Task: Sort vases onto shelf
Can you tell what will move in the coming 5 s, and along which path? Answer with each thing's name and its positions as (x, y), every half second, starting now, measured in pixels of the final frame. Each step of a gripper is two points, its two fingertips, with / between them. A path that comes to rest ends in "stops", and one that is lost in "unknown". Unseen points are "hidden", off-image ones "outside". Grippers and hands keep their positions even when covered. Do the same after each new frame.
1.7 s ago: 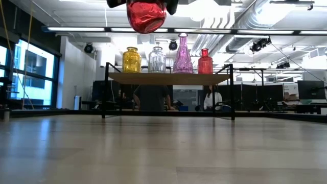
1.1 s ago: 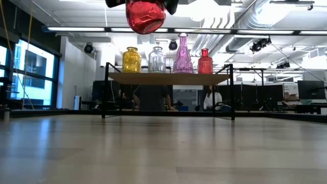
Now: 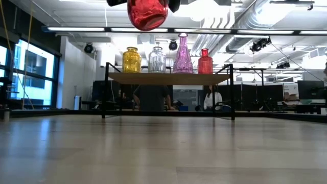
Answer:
round red glass vase: (148, 7) (144, 5) (141, 3) (97, 46) (29, 93) hidden hidden hidden hidden hidden hidden

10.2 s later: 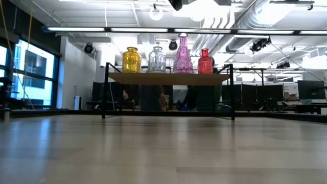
robot's right gripper: outside outside outside outside outside/(137, 0) outside/(137, 1) outside/(137, 2) (135, 1)/(138, 5) (136, 5)/(139, 10) stops

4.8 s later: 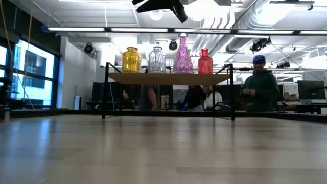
round red glass vase: hidden hidden hidden (2, 107) hidden hidden (7, 107) (6, 108) hidden (0, 110) (9, 108)
robot's left gripper: outside outside outside (6, 39)/outside outside outside outside (10, 87)/outside (8, 91)/outside (20, 90)/(0, 91) (22, 90)/outside
robot's right gripper: (136, 4)/(139, 10) (136, 5)/(139, 10) (139, 8)/(142, 14) (141, 9)/(143, 14) (142, 10)/(145, 16) (143, 11)/(145, 16) (143, 10)/(145, 15) (143, 10)/(146, 16) (143, 11)/(146, 16) stops

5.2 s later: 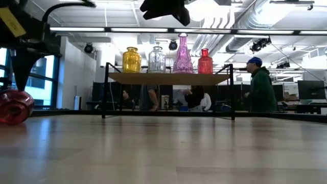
round red glass vase: (14, 107) (0, 109) hidden (0, 108) (0, 107) (0, 105) (0, 105) hidden hidden (26, 65) (80, 34)
robot's left gripper: (22, 90)/outside (6, 97)/outside outside outside outside outside outside outside outside (46, 70)/(29, 70) (109, 18)/(105, 13)
robot's right gripper: (145, 11)/(147, 17) (143, 9)/(145, 15) (143, 10)/(145, 16) (143, 10)/(146, 16) (144, 12)/(147, 17) (144, 12)/(147, 17) (145, 12)/(147, 17) (144, 12)/(147, 17) (144, 12)/(147, 17) outside outside

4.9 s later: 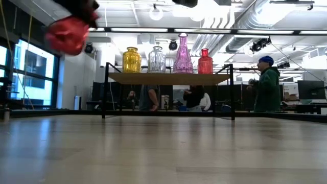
round red glass vase: (71, 33) (116, 39) (155, 48) (169, 70) (174, 82) (175, 93) (174, 96) (177, 93) (178, 96) (177, 101) (176, 104)
robot's left gripper: (96, 27)/(89, 23) (140, 13)/(142, 7) (167, 35)/(172, 31) (178, 57)/(185, 53) (183, 75)/(191, 71) (183, 78)/(191, 75) (182, 84)/(189, 80) (185, 81)/(192, 77) (185, 81)/(193, 76) (180, 88)/(190, 83) (180, 90)/(189, 85)

